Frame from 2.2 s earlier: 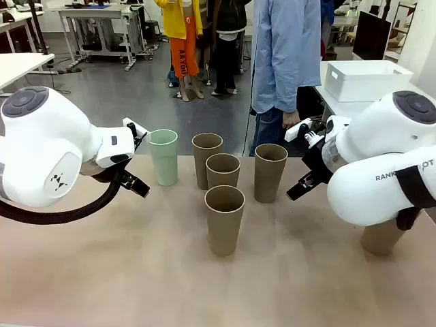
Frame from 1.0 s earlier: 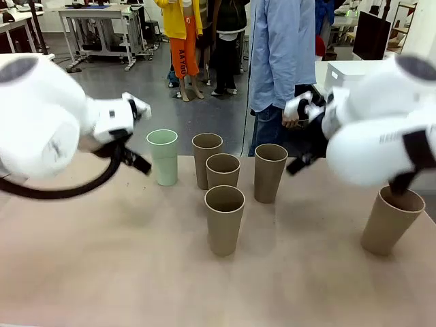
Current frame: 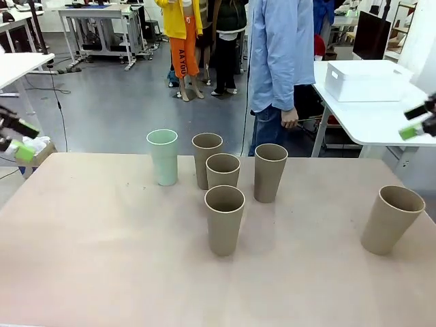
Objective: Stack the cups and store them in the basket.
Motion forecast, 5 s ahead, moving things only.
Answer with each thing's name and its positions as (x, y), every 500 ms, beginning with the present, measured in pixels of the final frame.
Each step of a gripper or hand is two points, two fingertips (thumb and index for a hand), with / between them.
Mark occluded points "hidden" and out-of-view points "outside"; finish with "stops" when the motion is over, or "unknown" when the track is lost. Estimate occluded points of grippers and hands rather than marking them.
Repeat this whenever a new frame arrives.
hand on the left: (296, 125)/(292, 127) (296, 125)/(292, 128) (295, 125)/(290, 128) (290, 125)/(286, 128) (269, 124)/(265, 127) (244, 131)/(239, 135) (208, 142)/(204, 145) (185, 148)/(182, 151) (187, 149)/(184, 152) (188, 152)/(185, 155) (185, 150)/(181, 154)
robot's left gripper: (33, 154)/(38, 134) (13, 170)/(22, 142) (22, 162)/(30, 134) stops
robot's right gripper: (403, 119)/(397, 135) (426, 141)/(430, 163) (428, 143)/(433, 165) stops

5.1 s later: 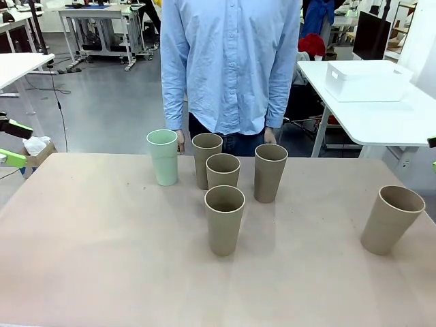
hand on the left: (184, 150)/(181, 153) (191, 147)/(188, 151) stops
robot's left gripper: (23, 161)/(31, 134) (38, 152)/(46, 127) (102, 138)/(107, 123) (121, 155)/(127, 137) (119, 155)/(126, 138) (120, 157)/(127, 142) (126, 159)/(134, 145) (131, 164)/(140, 151) (136, 162)/(145, 150) (138, 164)/(146, 150) (142, 161)/(149, 147)
robot's right gripper: (428, 146)/(433, 167) (428, 141)/(433, 160) outside outside outside outside (415, 195)/(435, 219) (409, 195)/(429, 219) (411, 205)/(434, 230) (405, 208)/(427, 232) (398, 207)/(418, 230)

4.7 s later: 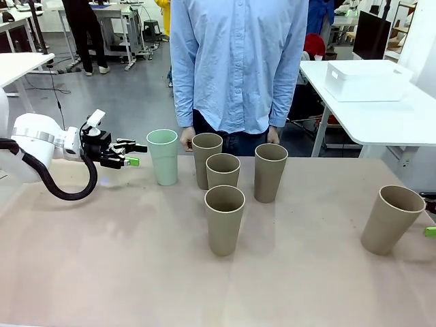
robot's left gripper: (140, 163)/(148, 150) (144, 161)/(150, 147) (147, 162)/(153, 148) (150, 164)/(156, 150) (155, 166)/(162, 152) (161, 168)/(168, 154) (166, 169)/(172, 154) (170, 169)/(175, 155) (173, 170)/(178, 156) stops
robot's right gripper: (403, 208)/(424, 232) (393, 208)/(413, 231) (386, 208)/(407, 231) (380, 208)/(402, 231) (377, 210)/(399, 234) (375, 215)/(400, 238) (373, 217)/(398, 241) (366, 219)/(390, 243) (360, 219)/(384, 243) stops

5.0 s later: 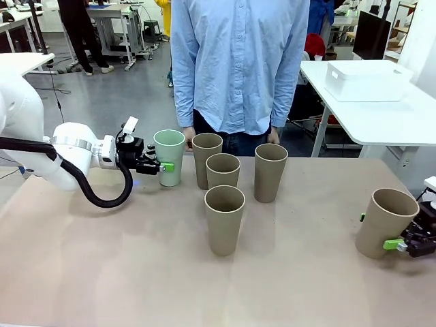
light green cup: (170, 158) (166, 159) (166, 159) (164, 160) (163, 159) (140, 132) (117, 131) (101, 148) (90, 158) (84, 165) (84, 166)
brown cup: (385, 223) (385, 223) (386, 223) (386, 223) (388, 222) (369, 189) (360, 173) (357, 171) (357, 173) stops
robot's left gripper: (175, 168)/(179, 155) (172, 169)/(176, 155) (176, 165)/(178, 157) (171, 169)/(175, 156) (169, 167)/(174, 154) (148, 135)/(152, 121) (122, 144)/(130, 129) (109, 165)/(118, 145) (98, 178)/(108, 155) (93, 182)/(103, 158) (93, 182)/(103, 158)
robot's right gripper: (360, 220)/(383, 245) (361, 220)/(384, 245) (361, 224)/(374, 239) (361, 222)/(381, 242) (362, 219)/(382, 238) (343, 176)/(361, 199) (332, 168)/(348, 192) (330, 170)/(346, 190) (328, 176)/(344, 195) stops

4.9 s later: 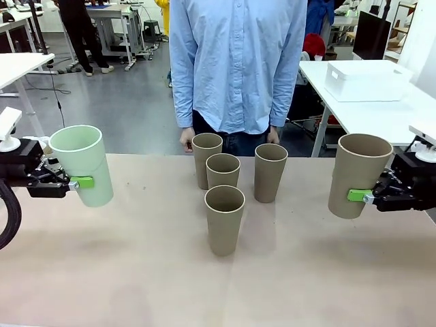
brown cup: (208, 161) (208, 161) (208, 161) (193, 122) (178, 83) (140, 94) (101, 105) (71, 119) (75, 138) (76, 143) (76, 143)
brown cup: (269, 173) (269, 173) (269, 173) (283, 124) (296, 76) (323, 93) (349, 110) (369, 128) (366, 146) (365, 151) (365, 151)
brown cup: (223, 183) (223, 183) (223, 183) (223, 183) (223, 183) (223, 183) (223, 183) (223, 183) (223, 183) (223, 183) (207, 157)
brown cup: (224, 220) (224, 220) (224, 220) (224, 220) (224, 220) (224, 220) (224, 220) (224, 220) (224, 220) (224, 220) (235, 188)
hand on the left: (193, 147)/(189, 151) (189, 149)/(184, 151) (223, 119)/(196, 132) (206, 86)/(181, 90) (189, 52)/(166, 48) (156, 66)/(117, 57) (123, 80)/(68, 66) (99, 97)/(30, 81) (106, 96)/(55, 89) (178, 118)/(147, 128) (214, 118)/(183, 130)
hand on the right: (268, 143)/(272, 146) (278, 144)/(283, 149) (256, 125)/(275, 136) (280, 83)/(295, 90) (304, 40)/(315, 45) (319, 61)/(347, 55) (334, 82)/(379, 65) (346, 103)/(404, 81) (332, 102)/(374, 90) (271, 131)/(287, 132) (245, 127)/(253, 139)

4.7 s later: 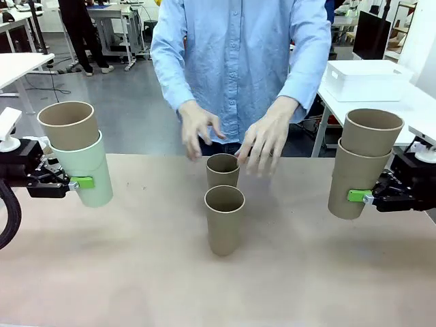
brown cup: (223, 183) (196, 140) (170, 97) (68, 39) (60, 87) (64, 111) (65, 115) (66, 119) stops
brown cup: (224, 220) (242, 166) (261, 113) (372, 47) (385, 80) (377, 114) (376, 119) (374, 125) (373, 129) stops
hand on the left: (224, 138)/(199, 157) (206, 104)/(173, 112) (189, 71)/(147, 67) (99, 20)/(40, 7) (87, 59)/(15, 44) (94, 89)/(27, 81) (127, 110)/(82, 105) (160, 132)/(137, 130) (186, 148)/(181, 149) (184, 150)/(179, 152) (183, 153)/(178, 154)
hand on the right: (236, 155)/(240, 163) (251, 109)/(262, 122) (265, 62)/(283, 81) (351, 6)/(411, 4) (362, 40)/(431, 33) (347, 84)/(413, 88) (320, 108)/(364, 111) (293, 132)/(314, 135) (271, 150)/(275, 153) (272, 148)/(277, 150) (273, 149)/(278, 149)

